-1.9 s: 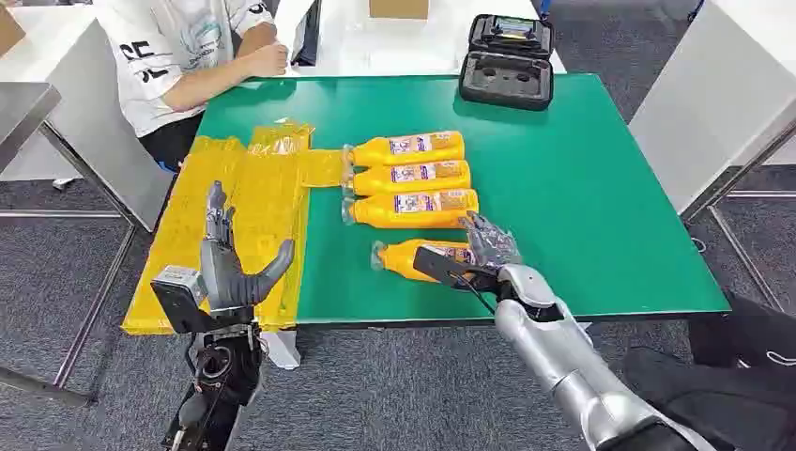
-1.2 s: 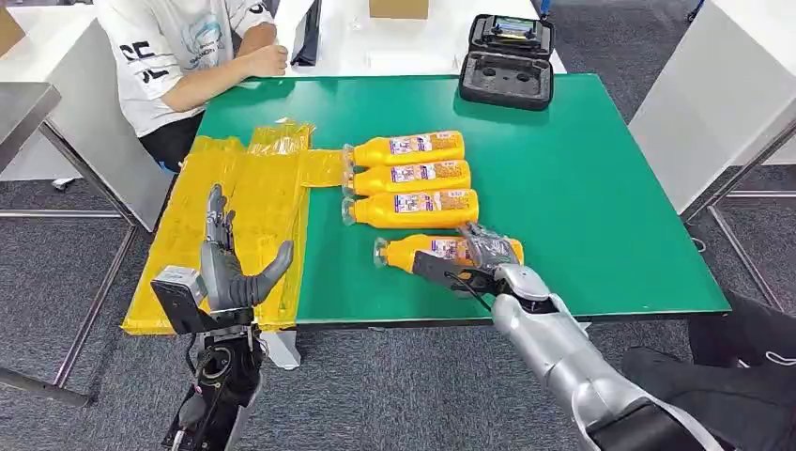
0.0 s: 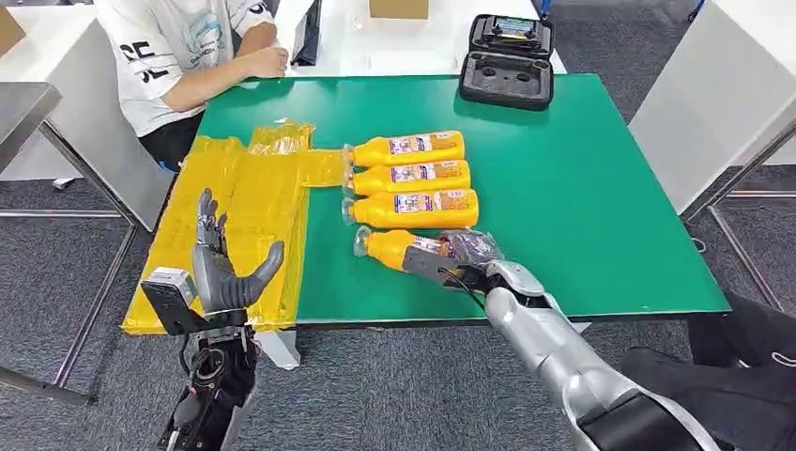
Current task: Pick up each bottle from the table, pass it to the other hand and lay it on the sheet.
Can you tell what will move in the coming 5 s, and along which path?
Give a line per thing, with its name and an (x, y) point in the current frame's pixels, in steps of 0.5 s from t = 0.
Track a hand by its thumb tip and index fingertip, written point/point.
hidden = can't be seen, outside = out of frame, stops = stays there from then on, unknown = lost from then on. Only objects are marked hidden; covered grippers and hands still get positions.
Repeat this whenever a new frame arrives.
orange juice bottle: (430, 255) (396, 212) (380, 189) (362, 200) (326, 235) (318, 251) (321, 253) (325, 253) (320, 253) stops
orange juice bottle: (412, 208) (412, 208) (412, 208) (412, 208) (423, 215) (434, 254) (437, 263) stops
left robot hand: (279, 244)/(206, 191) (272, 246)/(200, 192) (267, 247)/(194, 193) (282, 250)/(221, 182) (315, 264)/(274, 173) (333, 268)/(299, 175) (339, 268)/(314, 189) (344, 269)/(329, 206) (340, 271)/(326, 214) (342, 270)/(332, 218) (342, 262)/(329, 210)
right robot hand: (442, 275)/(440, 234) (416, 242)/(414, 191) (402, 226)/(402, 169) (380, 235)/(386, 177) (344, 275)/(352, 213) (337, 293)/(345, 234) (339, 295)/(346, 236) (342, 295)/(348, 236) (338, 295)/(345, 236) (336, 298)/(346, 235) (344, 292)/(358, 211)
human hand on the left: (280, 49)/(287, 59) (280, 49)/(287, 59) (281, 49)/(288, 59) (280, 47)/(292, 53) (346, 177)/(360, 190) (361, 236)/(370, 254) (365, 222)/(369, 239) (371, 196)/(370, 211) (358, 164)/(366, 191) (272, 37)/(282, 52) (269, 24)/(278, 33)

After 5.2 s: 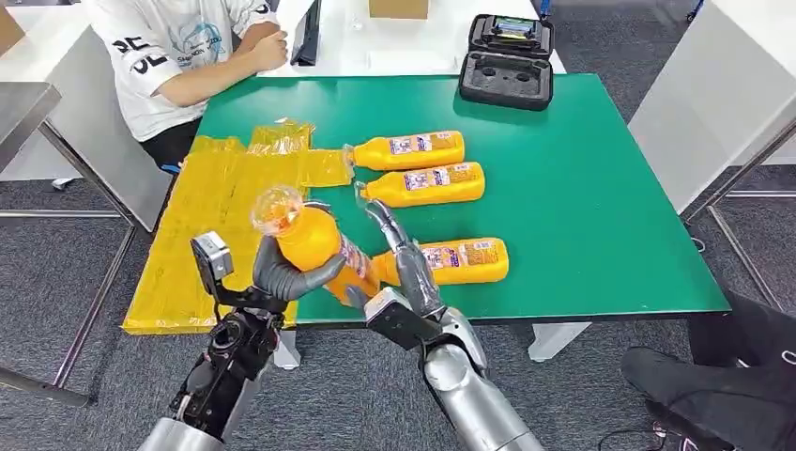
orange juice bottle: (317, 247) (287, 218) (257, 213) (223, 230) (205, 238) (199, 242) (199, 259) (199, 270) (199, 278) stops
left robot hand: (342, 258)/(327, 206) (318, 236)/(289, 188) (280, 240)/(270, 187) (250, 257)/(250, 208) (235, 264)/(240, 210) (229, 268)/(233, 216) (224, 287)/(231, 234) (221, 295)/(230, 243) (221, 302)/(235, 247) (224, 307)/(251, 246) (233, 302)/(257, 240)
right robot hand: (348, 289)/(363, 199) (391, 269)/(395, 191) (435, 260)/(436, 186) (461, 256)/(465, 183) (448, 258)/(468, 188) (419, 263)/(464, 194) (407, 272)/(461, 197) (405, 272)/(461, 199) (405, 273)/(460, 201) (404, 273)/(458, 204) (404, 275)/(458, 208)
human hand on the left: (277, 32)/(286, 40) (296, 46)/(308, 52) (296, 45)/(306, 50) (295, 45)/(305, 50) (294, 45)/(303, 50) (292, 45)/(301, 51) (292, 45)/(302, 51) (292, 45)/(302, 51) (292, 45)/(302, 51) (291, 44)/(300, 50) (276, 46)/(285, 54)

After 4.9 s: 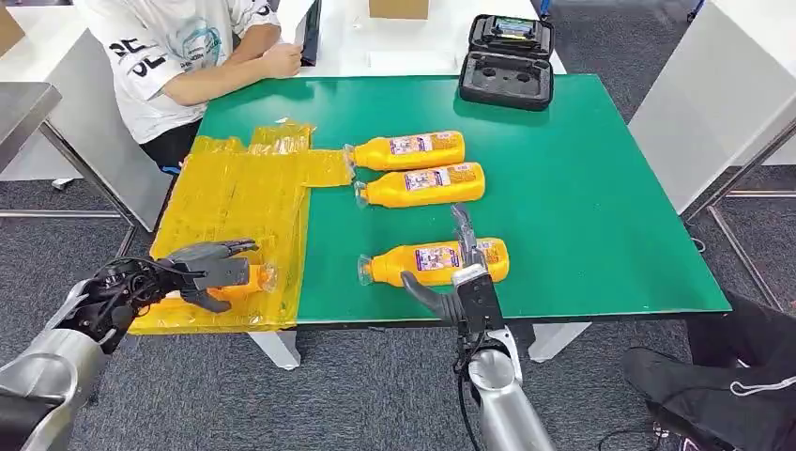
orange juice bottle: (201, 282) (201, 282) (203, 277) (216, 232) (237, 146) (241, 128) stops
orange juice bottle: (437, 263) (437, 263) (437, 263) (437, 263) (437, 263) (437, 263) (437, 263) (437, 263) (437, 263) (437, 275) (437, 280)
left robot hand: (229, 306)/(255, 244) (251, 285)/(264, 224) (243, 261)/(260, 210) (224, 214)/(234, 150) (221, 214)/(195, 145) (254, 216)/(190, 147) (265, 222)/(198, 151) (267, 223)/(203, 157) (272, 229)/(212, 165) (277, 230)/(220, 167) (280, 228)/(224, 165)
right robot hand: (404, 274)/(458, 207) (405, 277)/(459, 212) (408, 277)/(460, 214) (413, 272)/(464, 209) (423, 226)/(471, 156) (420, 211)/(440, 140) (424, 237)/(433, 174) (439, 253)/(443, 193) (462, 272)/(461, 217) (475, 296)/(470, 243) (476, 306)/(471, 253)
human hand on the left: (291, 45)/(300, 51) (214, 50)/(225, 67) (153, 239)/(127, 271) (162, 210)/(146, 236) (190, 128)/(178, 150) (231, 16)/(243, 27) outside outside outside outside outside

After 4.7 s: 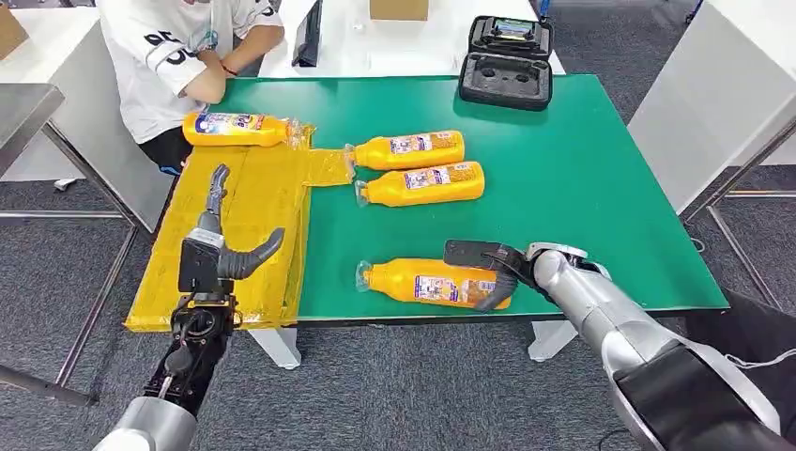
orange juice bottle: (437, 283) (437, 278) (437, 271) (438, 266) stops
right robot hand: (478, 306)/(471, 254) (474, 306)/(471, 252) (466, 297)/(470, 250) (458, 282)/(471, 246) (455, 265)/(473, 242) (456, 260)/(475, 233) (466, 274)/(473, 227) (470, 283)/(464, 229) (465, 287)/(460, 232) (467, 293)/(460, 235) (473, 294)/(460, 237)

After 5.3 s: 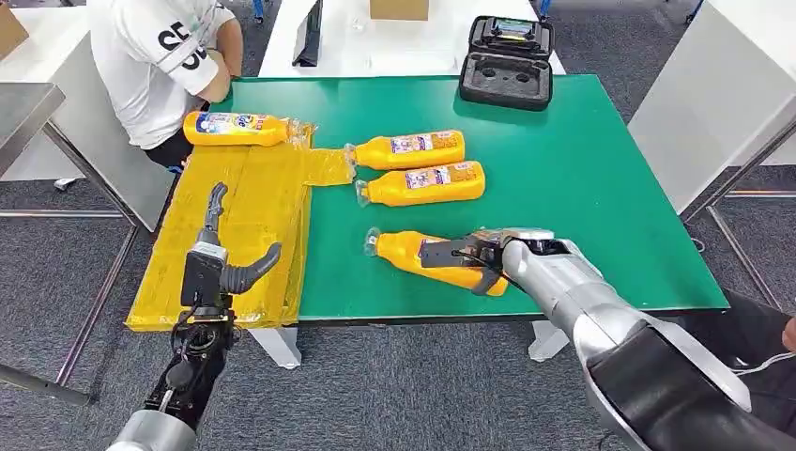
orange juice bottle: (438, 262) (435, 262) (426, 249) (401, 225) (372, 198) (341, 224) (320, 252) (314, 258) (312, 264) (313, 272) (322, 277)
left robot hand: (276, 245)/(221, 184) (277, 248)/(223, 188) (275, 255)/(222, 196) (266, 258)/(216, 192) (256, 260)/(210, 184) (283, 266)/(246, 186) (309, 277)/(288, 196) (319, 285)/(304, 204) (312, 287)/(304, 205) (302, 288)/(304, 212) (308, 290)/(311, 233)
right robot hand: (475, 293)/(460, 238) (471, 292)/(458, 238) (461, 281)/(454, 228) (436, 267)/(433, 209) (406, 252)/(409, 187) (379, 278)/(379, 214) (361, 304)/(358, 241) (355, 309)/(351, 245) (353, 312)/(349, 249) (352, 315)/(349, 255) (353, 317)/(356, 261)

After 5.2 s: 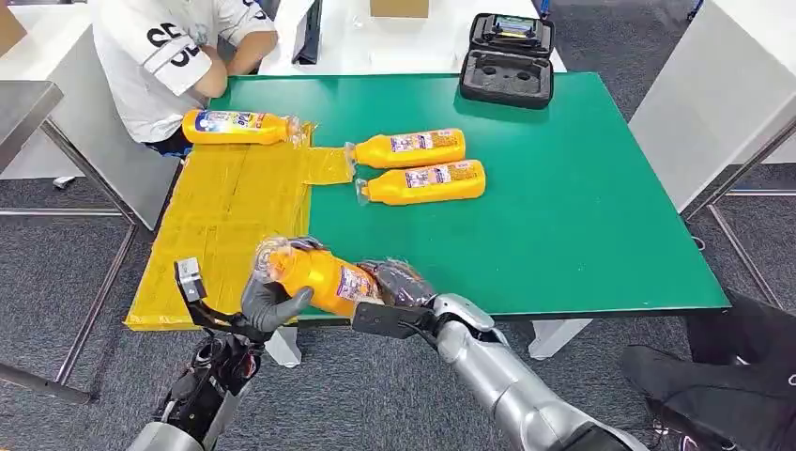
orange juice bottle: (326, 279) (325, 276) (324, 276) (323, 275) (322, 272) (306, 257) (266, 225) (231, 202) (203, 194) (209, 219) (209, 228)
left robot hand: (310, 292)/(313, 242) (319, 302)/(323, 229) (319, 302)/(326, 232) (316, 295)/(325, 239) (315, 290)/(324, 235) (302, 273)/(304, 221) (271, 236)/(257, 189) (245, 213)/(219, 168) (225, 211)/(193, 161) (231, 241)/(221, 191) (240, 257)/(241, 206)
right robot hand: (353, 318)/(358, 263) (354, 317)/(359, 260) (354, 316)/(358, 260) (352, 316)/(356, 255) (349, 315)/(353, 240) (357, 302)/(356, 226) (381, 272)/(366, 211) (410, 247)/(390, 193) (446, 229)/(434, 169) (437, 230)/(439, 168) (409, 245)/(442, 168)
human hand on the left: outside outside outside (258, 13)/(271, 22) (272, 26)/(286, 35) (278, 32)/(293, 40) (274, 27)/(287, 34) stops

